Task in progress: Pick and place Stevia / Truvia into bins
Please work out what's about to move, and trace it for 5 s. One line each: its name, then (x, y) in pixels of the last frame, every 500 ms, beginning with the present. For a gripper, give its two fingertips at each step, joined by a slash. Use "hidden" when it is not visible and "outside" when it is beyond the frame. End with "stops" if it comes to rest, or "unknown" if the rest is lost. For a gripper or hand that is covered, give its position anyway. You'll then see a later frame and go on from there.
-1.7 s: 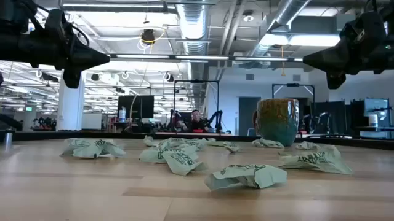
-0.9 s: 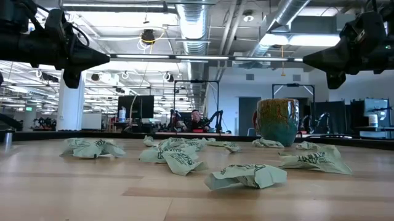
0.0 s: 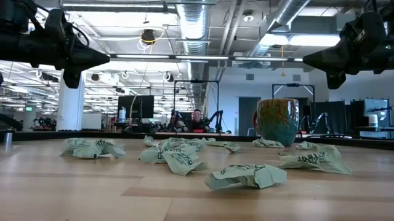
robot's right gripper: (303, 61)/(302, 62) (302, 58)/(302, 58) outside outside (328, 4)/(329, 5) outside outside outside outside outside (379, 130)/(379, 129)

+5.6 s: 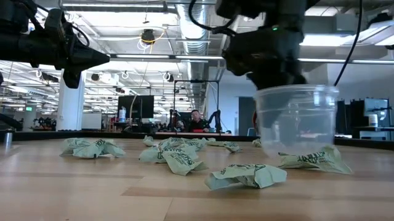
clear plastic container: (297, 120) (262, 122) (258, 121) (246, 119) (235, 118) stops
robot's right gripper: (264, 127)/(264, 127) (228, 97)/(228, 97) (250, 109)/(250, 110) (232, 118)/(232, 119) (213, 102)/(214, 102) (227, 21)/(227, 21) outside/(292, 0) (335, 60)/(335, 61) (316, 97)/(317, 97) (307, 126)/(319, 129) (297, 149)/(309, 150)

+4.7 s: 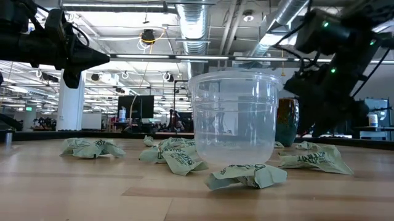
green sweetener packet: (308, 146) (309, 146) (296, 103) (267, 41) (241, 97) (234, 150) stops
robot's right gripper: (298, 136)/(312, 139) (298, 150)/(308, 151) (299, 126)/(299, 127) (262, 15)/(262, 16) (246, 44)/(246, 48) (242, 44)/(242, 53) (286, 84)/(290, 86) (281, 116)/(287, 119) (261, 135)/(269, 138) (246, 133)/(265, 140) (244, 134)/(260, 139)

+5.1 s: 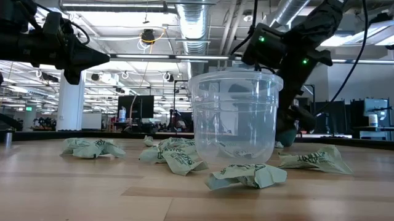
green sweetener packet: (261, 143) (261, 143) (261, 143) (261, 143) (261, 143) (261, 143) (247, 103) (246, 12) (251, 134) (256, 134) (256, 134)
robot's right gripper: (243, 136)/(260, 141) (248, 140)/(261, 143) (249, 142)/(260, 144) (253, 143)/(261, 144) (257, 144)/(260, 145) (259, 142)/(259, 142) (238, 101)/(238, 101) (259, 17)/(259, 17) (257, 14)/(254, 23) (292, 62)/(296, 61) (296, 99)/(303, 102)

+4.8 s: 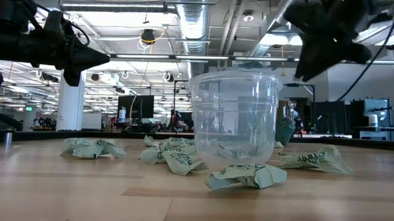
green sweetener packet: (256, 134) (256, 134) (256, 134) (256, 134) (256, 134) (256, 134) (254, 135) (249, 139) (244, 143) (241, 145) (241, 145)
green sweetener packet: (272, 144) (272, 144) (272, 144) (273, 144) (275, 140) (271, 70) (261, 21) (248, 69) (234, 117) (227, 146) (227, 146)
robot's right gripper: (296, 79)/(302, 82) (284, 119)/(291, 121) (266, 142)/(282, 144) (264, 151)/(282, 150) (270, 149)/(272, 149) (255, 82)/(256, 82) (265, 8)/(264, 13) (256, 31)/(254, 38) outside/(337, 18) (351, 86)/(333, 100) (341, 159)/(318, 159)

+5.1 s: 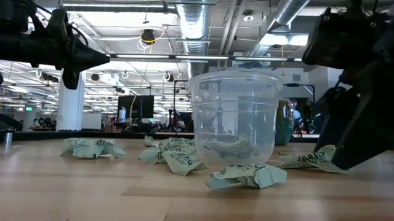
green sweetener packet: (318, 160) (316, 161) (353, 149) (289, 2) (243, 55) (229, 127) (227, 131) stops
robot's left gripper: (109, 60)/(109, 60) (109, 60)/(109, 60) (109, 60)/(109, 60) (110, 60)/(110, 60) (110, 60)/(110, 60) (110, 60)/(110, 60) (110, 54)/(110, 54) (108, 37)/(108, 37) (107, 39)/(107, 39) (107, 15)/(107, 15) (109, 69)/(111, 67)
robot's right gripper: (333, 168)/(313, 165) (326, 167)/(312, 165) (372, 152)/(368, 153) (296, 4)/(296, 5) (250, 56)/(250, 57) (247, 55)/(247, 58) (248, 11)/(248, 17) outside/(283, 6) (281, 11)/(281, 18) (277, 13)/(277, 19) (288, 24)/(288, 29)

